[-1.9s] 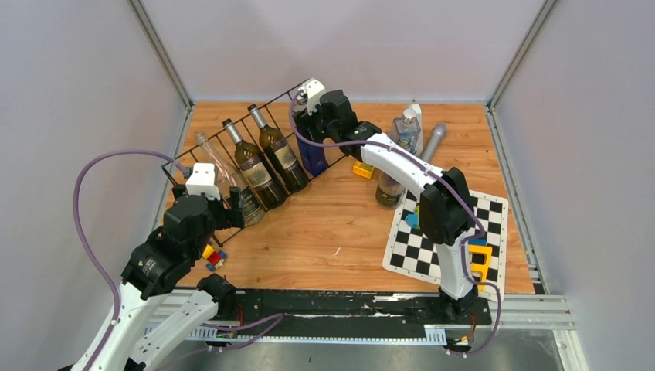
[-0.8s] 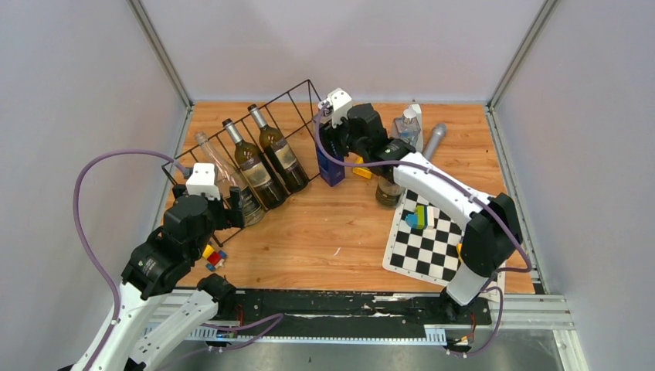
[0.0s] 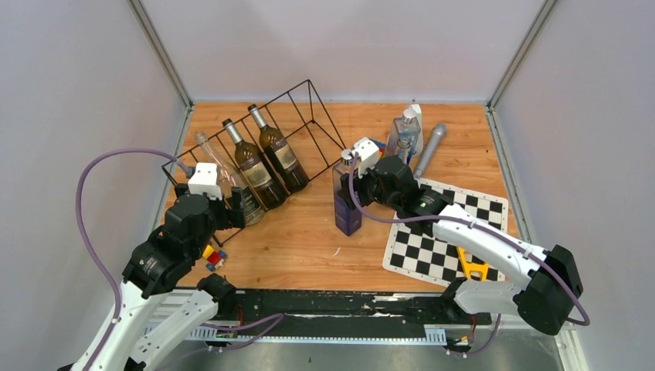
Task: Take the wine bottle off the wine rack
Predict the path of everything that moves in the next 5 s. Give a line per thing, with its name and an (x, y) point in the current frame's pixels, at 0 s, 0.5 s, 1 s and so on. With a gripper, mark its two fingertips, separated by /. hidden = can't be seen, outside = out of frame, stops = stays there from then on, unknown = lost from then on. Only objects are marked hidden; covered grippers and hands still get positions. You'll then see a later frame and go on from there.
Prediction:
blue square glass bottle: (347, 197) (352, 205) (375, 199) (382, 197) (385, 196) stops
robot's left gripper: (209, 199)/(244, 201) (210, 199)/(245, 201) (211, 199)/(245, 201) (211, 199)/(246, 201) (211, 199)/(246, 201) (211, 199)/(246, 201) (218, 184)/(253, 187) (229, 157)/(264, 160) (211, 164)/(248, 167) (211, 169)/(247, 172) (222, 166)/(256, 167)
robot's right gripper: (339, 191)/(355, 179) (346, 200)/(362, 188) (368, 191)/(388, 184) (380, 189)/(401, 185) (380, 190)/(401, 186) (375, 185)/(405, 179) (383, 173)/(416, 163) (335, 140)/(368, 123) (278, 143)/(303, 128) (269, 145)/(291, 131) (263, 141)/(282, 129)

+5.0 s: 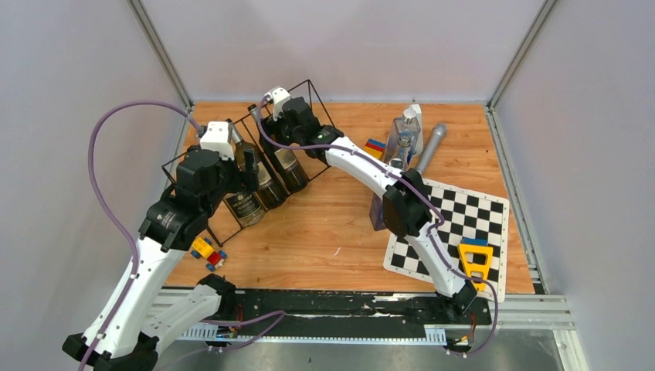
dark brown wine bottle: (279, 153) (279, 153) (281, 153) (282, 153) (284, 152) (285, 154) (288, 156) (289, 158) (306, 171) (330, 177) (345, 169)
robot's left gripper: (222, 165)/(256, 167) (217, 151)/(249, 145) (225, 131)/(255, 123) (238, 107)/(262, 98) (254, 110)/(270, 105) (265, 119)/(272, 118) (276, 120)/(283, 119) (276, 121)/(285, 123) (298, 139)/(306, 142) (330, 144)/(338, 149) (348, 137)/(355, 143)
robot's right gripper: (262, 140)/(281, 129) (259, 139)/(276, 128) (265, 141)/(282, 129) (266, 141)/(283, 129) (266, 142)/(283, 130) (266, 142)/(283, 130) (274, 144)/(293, 130) (284, 138)/(309, 116) (320, 133)/(348, 109) (391, 146)/(425, 138) (407, 173)/(439, 168)

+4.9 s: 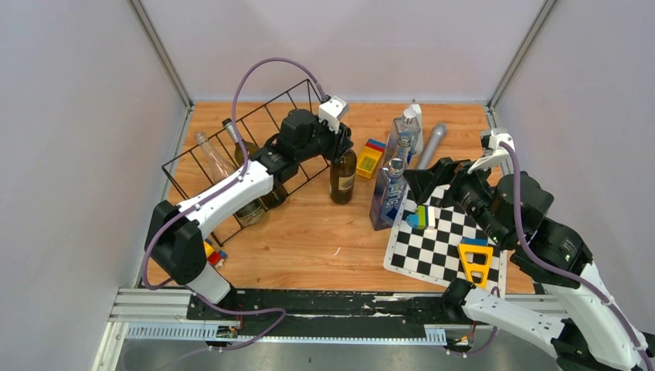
dark brown wine bottle: (343, 170) (358, 164) (366, 160) (370, 160) (368, 163) (359, 162) (359, 155) (359, 141) (363, 146) (375, 156) (375, 156)
robot's left gripper: (346, 139)/(353, 144) (364, 134)/(371, 140) (372, 126)/(379, 131) (377, 126)/(384, 131) (375, 130)/(382, 136) (364, 133)/(370, 139) (362, 122)/(369, 127) (366, 106)/(373, 111) (366, 113)/(372, 118) (380, 122)/(386, 128) (380, 122)/(389, 129)
robot's right gripper: (405, 171)/(437, 167) (422, 173)/(454, 170) (425, 176)/(456, 173) (424, 177)/(455, 174) (423, 179)/(454, 175) (422, 181)/(452, 177) (421, 181)/(452, 177) (420, 184)/(450, 180) (419, 187)/(449, 183) stops

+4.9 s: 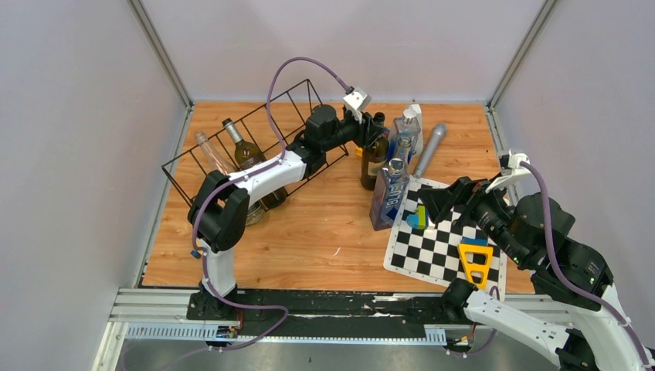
robot's left gripper: (380, 123)/(387, 129) (379, 118)/(395, 134) (372, 111)/(392, 129) (324, 79)/(356, 88) (225, 133)/(259, 129) (211, 155)/(243, 148) (223, 142)/(243, 134) (229, 138)/(245, 131) (227, 132)/(238, 127) (230, 130)/(238, 127) (232, 134)/(241, 131)
robot's right gripper: (418, 190)/(448, 186) (421, 191)/(450, 186) (421, 191)/(450, 186) (423, 188)/(452, 184) (397, 182)/(427, 175) (356, 156)/(386, 143) (346, 157)/(374, 144) (350, 160)/(378, 146) (353, 161)/(381, 148) (357, 162)/(385, 148) (362, 164)/(390, 151)

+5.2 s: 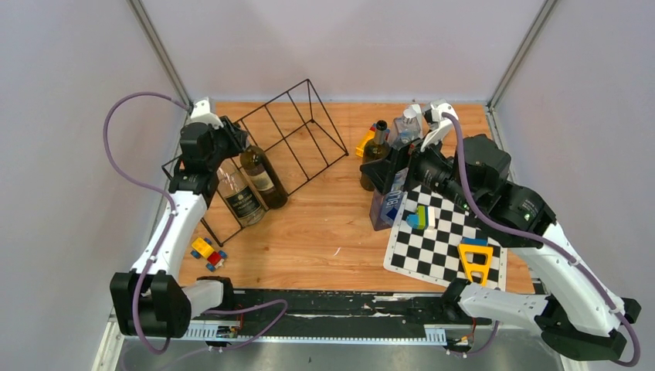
dark brown wine bottle: (260, 171) (287, 172) (315, 182) (332, 181) (349, 179) (360, 177) stops
robot's left gripper: (238, 135)/(247, 132) (271, 137)/(279, 138) (303, 147)/(312, 151) (326, 147)/(334, 151) (352, 148)/(360, 152) (367, 146)/(376, 152) (373, 147)/(382, 152) (371, 145)/(382, 151) (362, 143)/(383, 153) (360, 130)/(388, 142) (333, 120)/(364, 130)
robot's right gripper: (363, 166)/(391, 153) (381, 165)/(411, 152) (392, 161)/(424, 151) (410, 139)/(447, 140) (454, 133)/(490, 145) (456, 141)/(492, 153) (456, 143)/(493, 154) (456, 143)/(492, 154) (454, 144)/(491, 155) stops

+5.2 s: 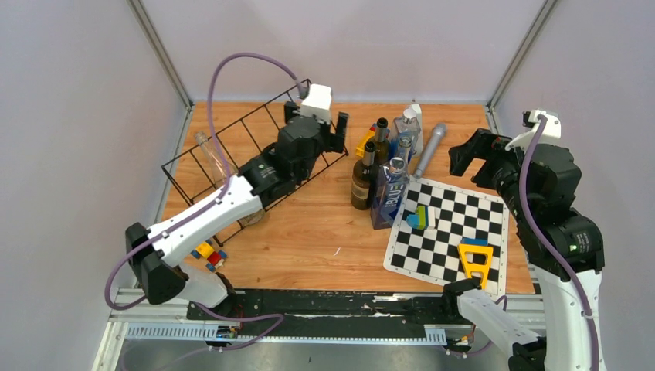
clear glass bottle with black label: (231, 183) (231, 183) (231, 183) (231, 183) (231, 183) (231, 183) (231, 185) (234, 190) (240, 194) (254, 198) (267, 202)
robot's left gripper: (307, 118)/(340, 124) (204, 143)/(236, 132) (187, 160)/(211, 146) (194, 154)/(212, 143) (200, 152)/(213, 143) (203, 150)/(213, 144) (202, 152)/(212, 146) (202, 155)/(212, 150) (212, 157)/(222, 153) (233, 157)/(243, 155) (253, 160)/(263, 161)

